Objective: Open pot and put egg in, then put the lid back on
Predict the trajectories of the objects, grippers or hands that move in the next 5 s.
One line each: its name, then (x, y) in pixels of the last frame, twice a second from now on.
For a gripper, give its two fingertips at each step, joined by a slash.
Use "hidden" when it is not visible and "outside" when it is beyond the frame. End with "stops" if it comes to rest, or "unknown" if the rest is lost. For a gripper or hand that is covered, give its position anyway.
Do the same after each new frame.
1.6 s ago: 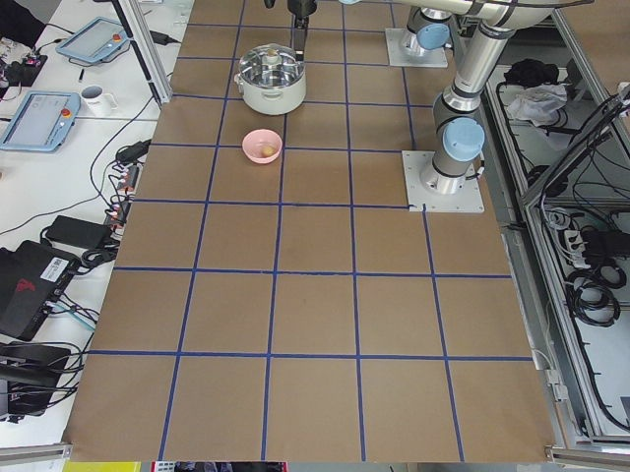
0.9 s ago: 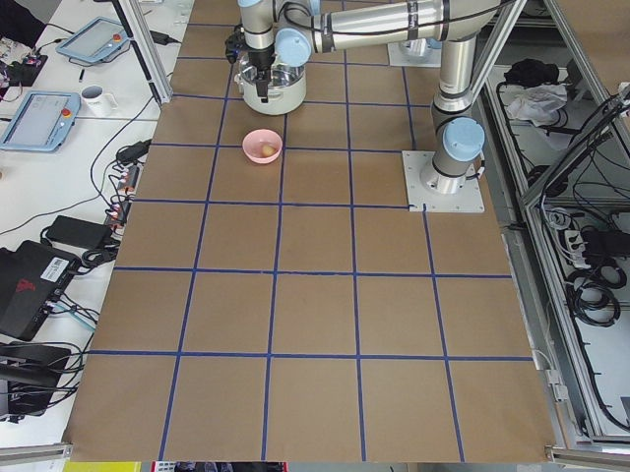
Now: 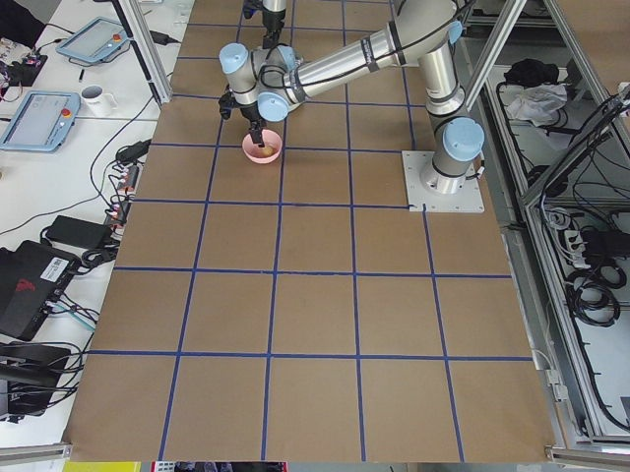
brown egg: (268, 150) (268, 150) (268, 150) (268, 141) (270, 120) (271, 100) (275, 79) (278, 70) (278, 75) stops
robot's left gripper: (263, 147)/(264, 128) (263, 153)/(264, 134) (263, 157)/(264, 138) (267, 157)/(268, 140) (266, 152)/(267, 142) (264, 122)/(264, 111) (267, 78)/(268, 67) (274, 74)/(276, 64) (274, 84)/(276, 75) (272, 82)/(275, 66) (276, 71)/(279, 52)
robot's right gripper: (267, 62)/(274, 48) (270, 62)/(274, 53) (271, 57)/(274, 50) (272, 26)/(275, 19) outside outside outside outside stops

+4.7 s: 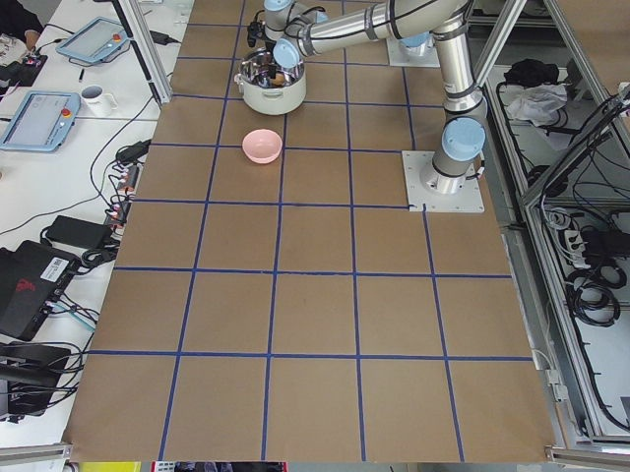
glass pot lid: hidden hidden hidden hidden hidden (270, 10) (269, 31) (268, 52) (269, 56) stops
robot's left gripper: (273, 78)/(276, 60) (280, 66)/(283, 47) (293, 60)/(294, 41) (306, 64)/(302, 43) (308, 62)/(304, 42) (301, 60)/(299, 39) (302, 57)/(300, 36) (301, 51)/(301, 30) (300, 49)/(301, 28) (298, 51)/(300, 31) (297, 54)/(299, 35)
robot's right gripper: outside outside outside outside outside outside (267, 30)/(270, 24) (267, 46)/(271, 40) (268, 50)/(272, 44) stops

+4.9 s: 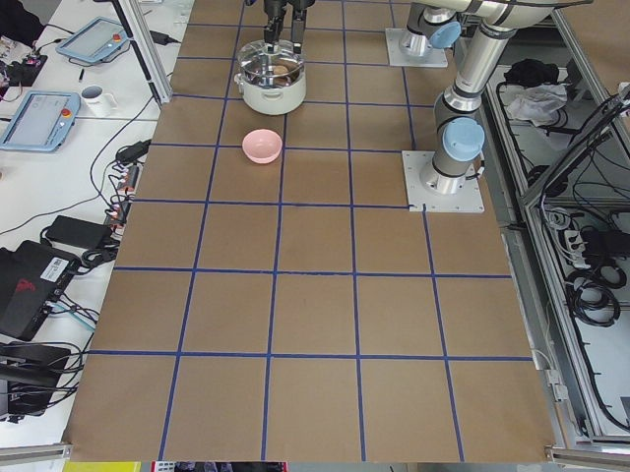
robot's right gripper: (270, 51)/(274, 45) (270, 53)/(275, 47) (271, 56)/(276, 50) (271, 57)/(276, 51) (272, 58)/(277, 52) (272, 58)/(277, 52) (271, 58)/(277, 51) (268, 54)/(275, 46) (274, 26)/(279, 17) outside outside

